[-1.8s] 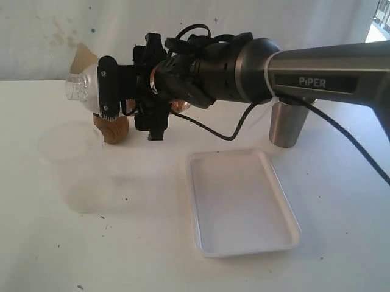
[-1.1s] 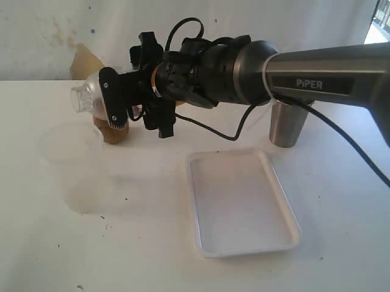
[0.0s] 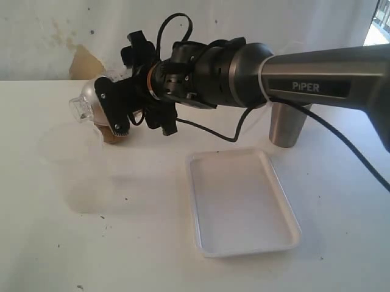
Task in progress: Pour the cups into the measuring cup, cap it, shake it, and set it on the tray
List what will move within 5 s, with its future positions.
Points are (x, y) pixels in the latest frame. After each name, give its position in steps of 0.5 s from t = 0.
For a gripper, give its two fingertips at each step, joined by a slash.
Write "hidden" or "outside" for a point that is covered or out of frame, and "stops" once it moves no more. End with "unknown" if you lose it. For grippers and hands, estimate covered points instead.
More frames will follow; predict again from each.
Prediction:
clear plastic measuring shaker with domed lid: (127, 89) (126, 87) (126, 85) (125, 82) (123, 78) (122, 78) (121, 77) (120, 76) (116, 74) (111, 70) (106, 68)
robot's right gripper: (145, 108)/(130, 64) (147, 104)/(128, 61) (149, 101)/(127, 59) (146, 98)/(121, 58) (141, 93)/(111, 56) (140, 92)/(108, 56) (140, 92)/(107, 57) (140, 90)/(105, 56) (135, 87)/(97, 55) (128, 79)/(88, 45) (123, 78)/(77, 52)

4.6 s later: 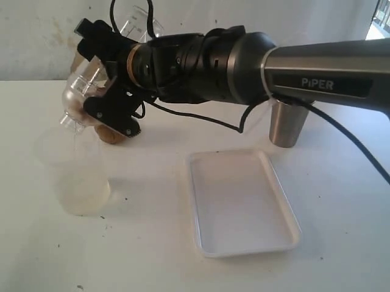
clear plastic measuring shaker with domed lid: (110, 69) (105, 68) (103, 68) (101, 68) (100, 68) (98, 68) (90, 69) (82, 71) (90, 69) (83, 71) (87, 70)
robot's right gripper: (127, 79)/(85, 47) (123, 78)/(77, 52) (122, 78)/(75, 53) (118, 78)/(71, 53) (118, 74)/(72, 48) (116, 75)/(69, 51) (108, 76)/(59, 52) (99, 78)/(50, 53) (111, 74)/(62, 54) (98, 77)/(48, 55) (101, 75)/(50, 57)

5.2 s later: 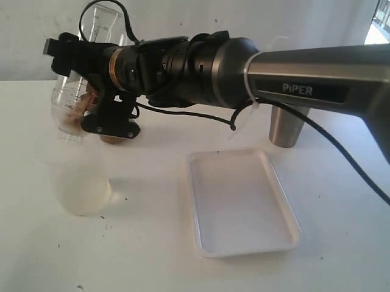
clear plastic measuring shaker with domed lid: (88, 69) (87, 70) (86, 70) (85, 70) (81, 68) (78, 65) (86, 64) (107, 61) (144, 46) (291, 36) (352, 95)
robot's right gripper: (106, 74)/(55, 56) (107, 72)/(56, 57) (107, 73)/(56, 57) (104, 76)/(54, 54) (101, 77)/(52, 54) (88, 88)/(53, 44) (83, 74)/(127, 52) (78, 56)/(130, 51) (83, 57)/(136, 33) (258, 16)/outside (326, 99)/(389, 105)

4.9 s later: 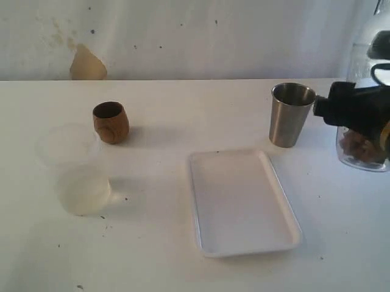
clear plastic measuring shaker with domed lid: (372, 94) (273, 96) (275, 89) (277, 82) (305, 105) (325, 125) (324, 133) (278, 125) (252, 127) (251, 134) (222, 144)
robot's right gripper: (336, 90)/outside (237, 107)/(287, 94) (133, 81)/(181, 48) (223, 90)/(273, 73) (282, 115)/(332, 108) (303, 131)/(350, 134) (298, 138)/(344, 140) (254, 137)/(293, 122) (208, 154)/(234, 124) (221, 154)/(247, 129) (199, 166)/(222, 136)

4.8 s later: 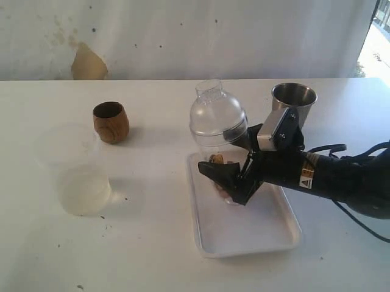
clear plastic measuring shaker with domed lid: (222, 142) (222, 148) (221, 152) (220, 152) (220, 153) (219, 153) (219, 153) (219, 153) (219, 153) (221, 153) (227, 152)
robot's left gripper: outside outside outside outside outside outside outside (13, 78)/(13, 78) (158, 102)/(158, 102) (199, 108)/(199, 108) (224, 103)/(224, 103)
robot's right gripper: (199, 165)/(223, 136) (200, 174)/(223, 147) (199, 176)/(221, 148) (199, 179)/(220, 148) (199, 177)/(221, 146) (200, 177)/(222, 146) (200, 177)/(222, 146) (200, 177)/(222, 146) (200, 178)/(221, 146) (200, 178)/(221, 146) (202, 174)/(226, 147)

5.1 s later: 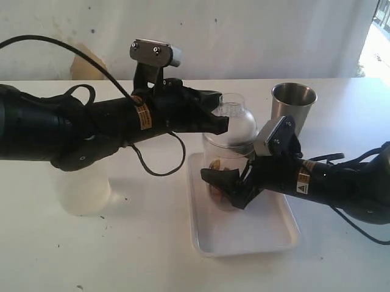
clear plastic measuring shaker with domed lid: (229, 151) (230, 150) (232, 150) (234, 150) (234, 145) (231, 147) (229, 154) (231, 158) (234, 159) (240, 157) (240, 156)
robot's left gripper: (224, 102)/(224, 102) (216, 115)/(216, 115) (218, 116)/(218, 116) (218, 117)/(218, 117) (219, 115)/(219, 115) (215, 108)/(215, 108) (201, 89)/(201, 89) (210, 100)/(210, 100) (211, 101)/(211, 101) (211, 101)/(211, 101) (209, 104)/(210, 104)
robot's right gripper: (202, 173)/(226, 147) (202, 178)/(226, 150) (204, 186)/(232, 156) (207, 193)/(233, 159) (205, 186)/(233, 151) (201, 185)/(228, 149) (200, 183)/(227, 147) (199, 177)/(226, 140) (212, 179)/(240, 143) (227, 165)/(258, 128) (231, 137)/(267, 95)

